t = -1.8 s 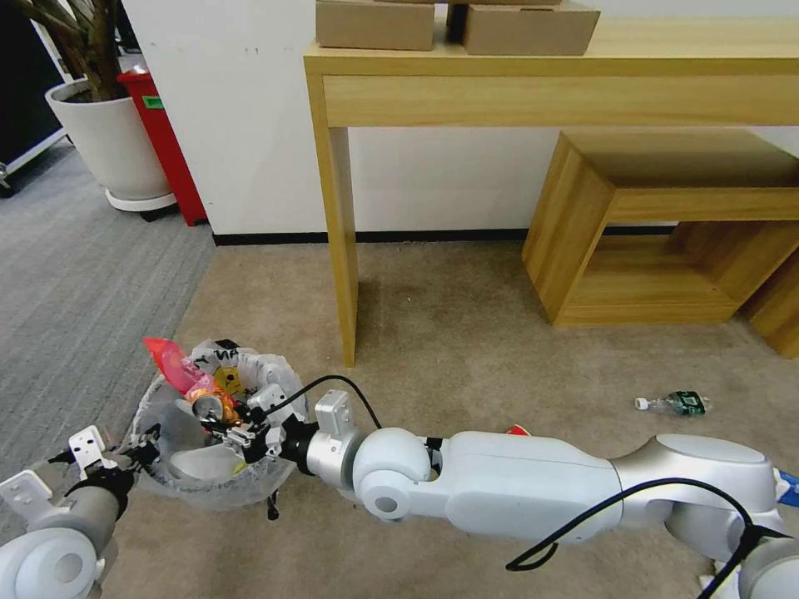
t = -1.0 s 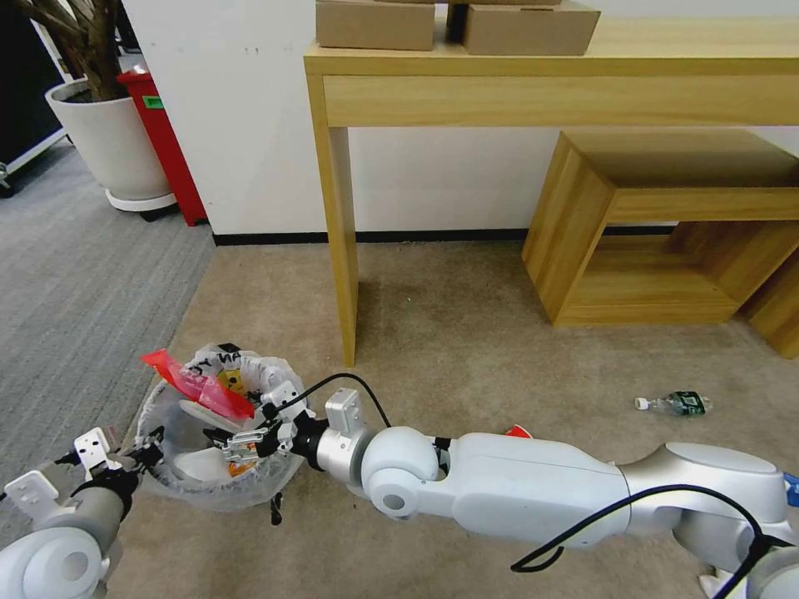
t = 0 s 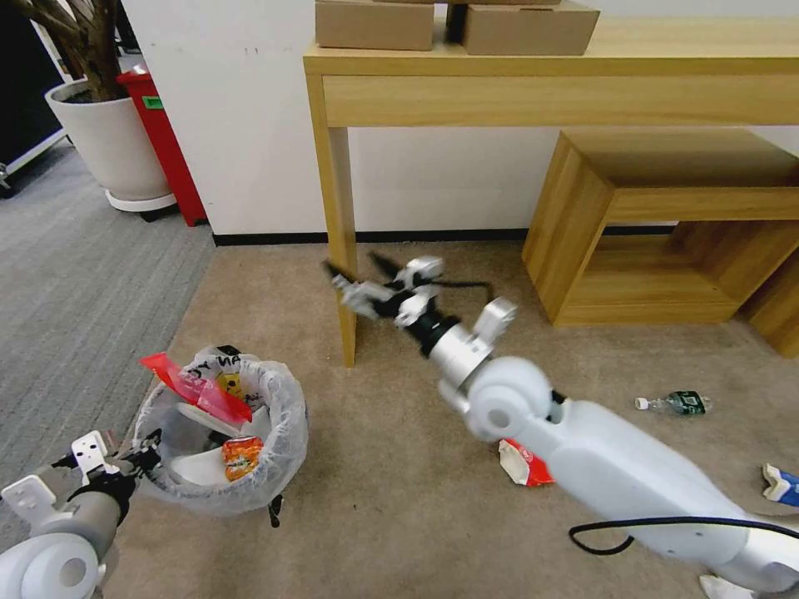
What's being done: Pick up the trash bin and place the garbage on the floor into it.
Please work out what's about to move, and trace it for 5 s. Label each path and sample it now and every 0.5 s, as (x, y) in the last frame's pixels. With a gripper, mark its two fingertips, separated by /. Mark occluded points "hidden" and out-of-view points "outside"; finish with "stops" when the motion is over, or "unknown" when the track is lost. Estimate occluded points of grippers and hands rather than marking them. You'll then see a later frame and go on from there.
trash bin with plastic liner: (221, 433) (225, 426) (228, 418) (233, 416) (233, 417) (230, 420) (223, 421) (212, 422) (213, 429) (221, 441) (230, 453)
crushed orange can: (242, 458) (246, 452) (250, 446) (254, 444) (254, 445) (250, 447) (245, 449) (234, 448) (233, 456) (240, 469) (248, 482)
crushed red and white paper cup: (528, 457) (528, 457) (528, 457) (523, 455) (497, 447) (451, 438) (409, 433) (397, 433) stops
white and blue plastic bag: (727, 582) hidden hidden hidden hidden (592, 461) (574, 452) (562, 446) stops
crumpled white tissue: hidden hidden (621, 488) (615, 485) (587, 467) (535, 442) (489, 424) (477, 421) stops
robot's left gripper: (158, 433)/(158, 433) (156, 427)/(156, 426) (158, 414)/(158, 414) (175, 413)/(176, 413) (174, 414)/(174, 414) (168, 417)/(168, 417) (162, 419)/(163, 419) (146, 421)/(146, 420) (142, 423)/(142, 423) (164, 437)/(164, 437) (174, 442)/(175, 442)
robot's right gripper: (383, 248)/(338, 255) (546, 209)/(499, 203) (691, 233)/(632, 217) (677, 290)/(618, 271) (667, 295)/(608, 276) (657, 297)/(599, 280) (651, 300)/(594, 283) (651, 301)/(592, 285) (646, 302)/(586, 288) (647, 302)/(588, 288) (642, 307)/(584, 293)

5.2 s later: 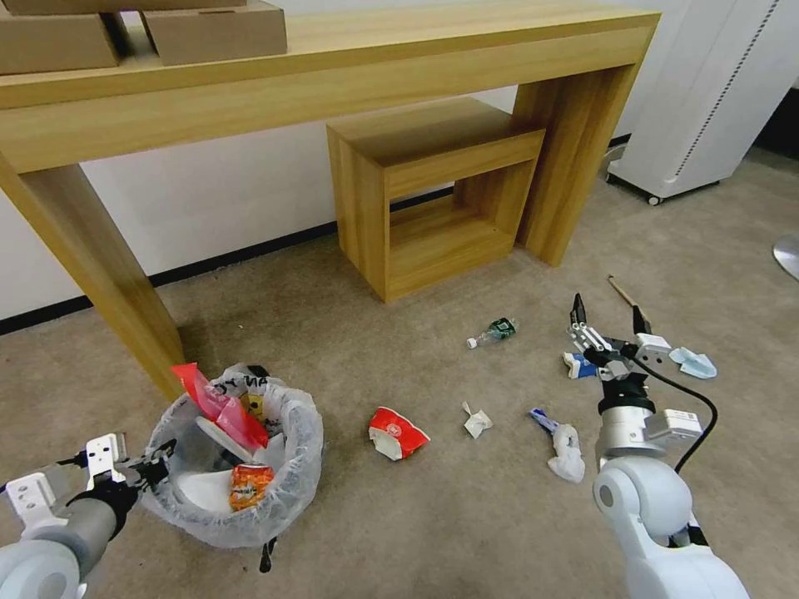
trash bin with plastic liner: (233, 458) (237, 453) (238, 452) (242, 449) (245, 447) (245, 446) (245, 443) (248, 441) (247, 439) stops
crushed orange can: (251, 487) (256, 483) (257, 480) (261, 477) (263, 474) (263, 473) (263, 470) (267, 469) (267, 468) (273, 461) (271, 461)
crushed red and white paper cup: (397, 434) (398, 467) (398, 462) (398, 462) (398, 462) (398, 462) (397, 462) (408, 458) (388, 331) (280, 327) (242, 391)
white and blue plastic bag: (562, 447) (573, 480) hidden hidden (574, 473) (574, 473) (574, 473) (574, 473) (574, 473) (574, 473) hidden
crumpled white tissue: (477, 422) (483, 453) (482, 449) (482, 449) (482, 449) (482, 449) (482, 449) (482, 449) (482, 449) (482, 449) hidden
robot's left gripper: (173, 443)/(174, 443) (175, 442)/(176, 442) (177, 442)/(178, 441) (183, 441)/(184, 441) (184, 440)/(185, 440) (184, 440)/(185, 440) (184, 439)/(185, 438) (188, 438)/(189, 438) (188, 435)/(189, 435) (194, 428)/(195, 428) (188, 430)/(188, 429)
robot's right gripper: (637, 310)/(579, 297) (602, 330)/(549, 318) (534, 382)/(487, 379) (471, 428)/(430, 442) (438, 451)/(400, 474) (402, 458)/(370, 479) (398, 465)/(384, 474) (411, 456)/(411, 456) (392, 327)/(392, 327) (291, 351)/(291, 351) (251, 409)/(251, 409)

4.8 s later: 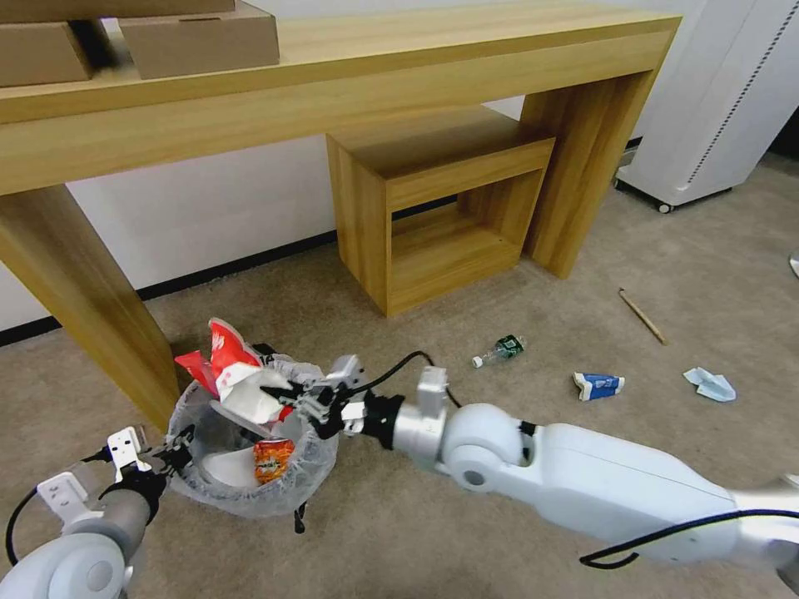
crushed orange can: (273, 461) (267, 463) (272, 467) (271, 469) (269, 471) (268, 475) stops
crushed red and white paper cup: (246, 377) (237, 413) (258, 427) (263, 429) (267, 431) (267, 435) stops
white and blue plastic bag: hidden (574, 473) (574, 473) hidden hidden (573, 477) (556, 466) (519, 449) (516, 448) (516, 448) (520, 467)
crumpled white tissue: hidden (482, 449) (482, 449) hidden hidden (482, 449) (467, 444) (433, 438) (429, 438) (429, 438) (431, 456)
robot's right gripper: (262, 391)/(262, 391) (252, 424)/(252, 425) (273, 422)/(262, 433) (298, 366)/(262, 395) (341, 298)/(297, 324) (545, 246)/(496, 245) (616, 269)/(561, 260) (613, 272)/(559, 264) (610, 275)/(555, 269) (618, 292)/(563, 285) (615, 293)/(560, 287)

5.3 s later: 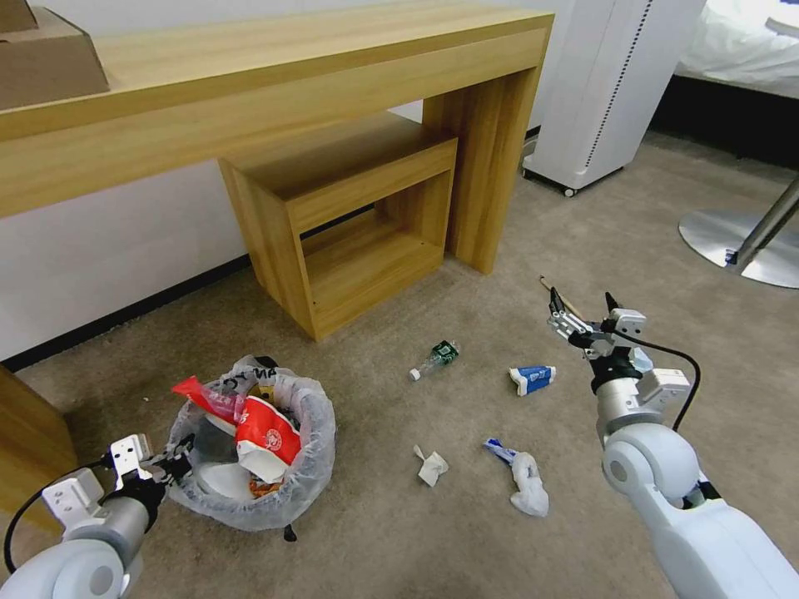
trash bin with plastic liner: (251, 444) (251, 444) (250, 443) (249, 443) (246, 447) (249, 447) (254, 445) (256, 443) (255, 442) (260, 439) (267, 438)
crushed orange can: (267, 478) (267, 478) (266, 475) (265, 474) (262, 478) (265, 478) (270, 477) (272, 476) (272, 474) (276, 471) (282, 470)
crushed red and white paper cup: (267, 439) (267, 439) (266, 438) (264, 437) (261, 441) (264, 441) (268, 440) (270, 439) (270, 436) (276, 432) (281, 431)
white and blue plastic bag: (523, 478) (524, 484) (524, 484) (524, 484) (524, 484) (526, 483) (528, 481) (511, 440) (444, 346) (363, 315) (296, 373)
robot's left gripper: (190, 438)/(191, 437) (193, 437)/(193, 437) (191, 438)/(191, 438) (191, 436)/(191, 436) (188, 442)/(188, 442) (189, 443)/(189, 443) (197, 439)/(197, 439) (197, 439)/(197, 439) (196, 437)/(197, 436) (207, 430)/(207, 430) (207, 430)/(207, 430)
robot's right gripper: (610, 295)/(555, 288) (578, 334)/(529, 326) (564, 441)/(516, 439) (575, 482)/(526, 486) (565, 475)/(520, 481) (558, 470)/(518, 476) (545, 472)/(529, 474) (524, 458)/(524, 458) (454, 323)/(454, 323) (349, 315)/(349, 315) (311, 372)/(311, 372)

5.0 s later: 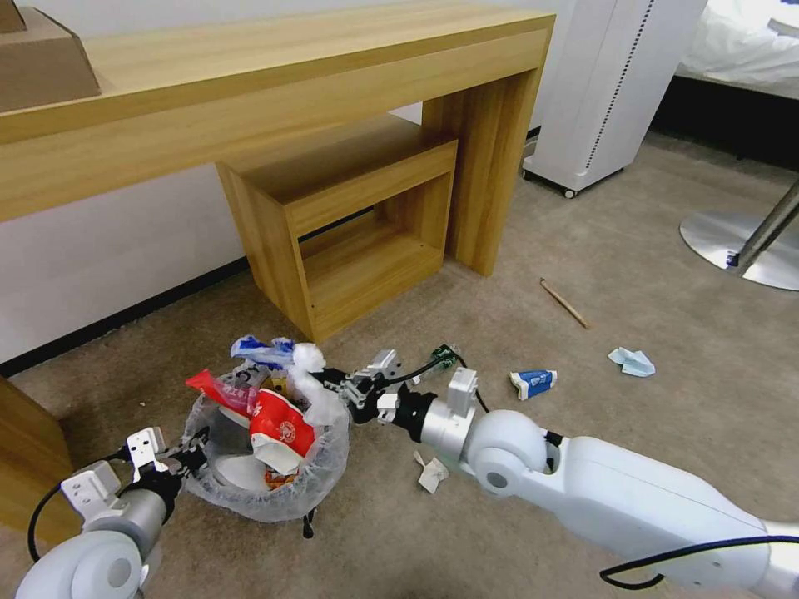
crushed red and white paper cup: (281, 431) (280, 432) (281, 433) (279, 439) (280, 441) (281, 441) (280, 441) (277, 443) stops
white and blue plastic bag: (296, 373) (285, 392) (273, 394) (272, 406) (273, 407) (274, 404) (274, 405) (274, 408) (273, 412) stops
robot's right gripper: (311, 372)/(311, 372) (300, 393)/(300, 393) (289, 388)/(289, 388) (275, 404)/(275, 404) (300, 396)/(290, 406) (306, 384)/(277, 414) (320, 335)/(280, 364) (428, 330)/(387, 340) (476, 438)/(431, 432) (476, 469)/(431, 460) (449, 471)/(410, 463)

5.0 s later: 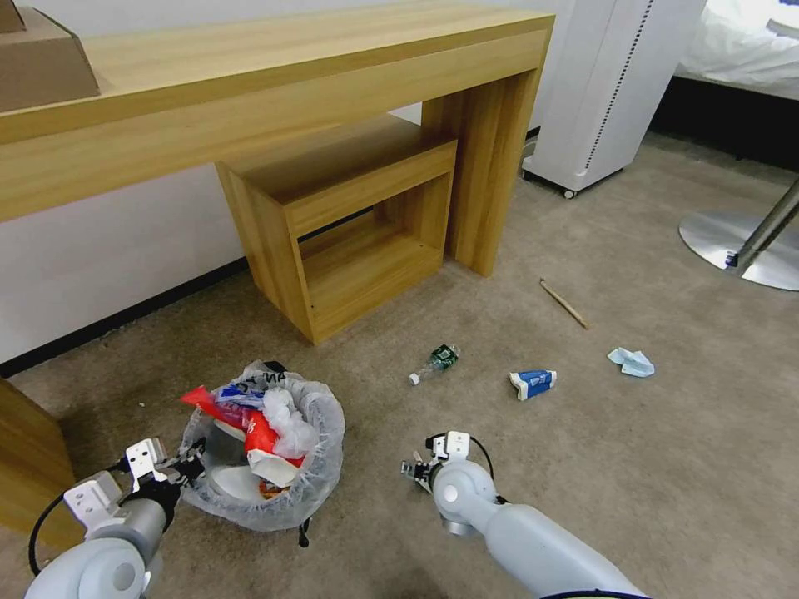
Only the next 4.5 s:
white and blue plastic bag: (276, 416) (274, 413) (275, 414) (275, 415) (276, 413) (277, 410) (278, 407) (271, 399) (273, 403) (275, 404)
crumpled white tissue: (432, 473) (432, 473) (432, 473) (430, 475) (376, 441) (310, 398) (243, 354) (206, 417) (227, 438) (237, 438)
robot's right gripper: (449, 471)/(410, 463) (441, 477)/(406, 471) (432, 478)/(419, 476) (431, 484)/(431, 484) (437, 413)/(437, 413) (332, 323)/(332, 323) (252, 375)/(252, 375) (218, 435)/(217, 435) (237, 455)/(237, 455) (253, 447)/(238, 456)

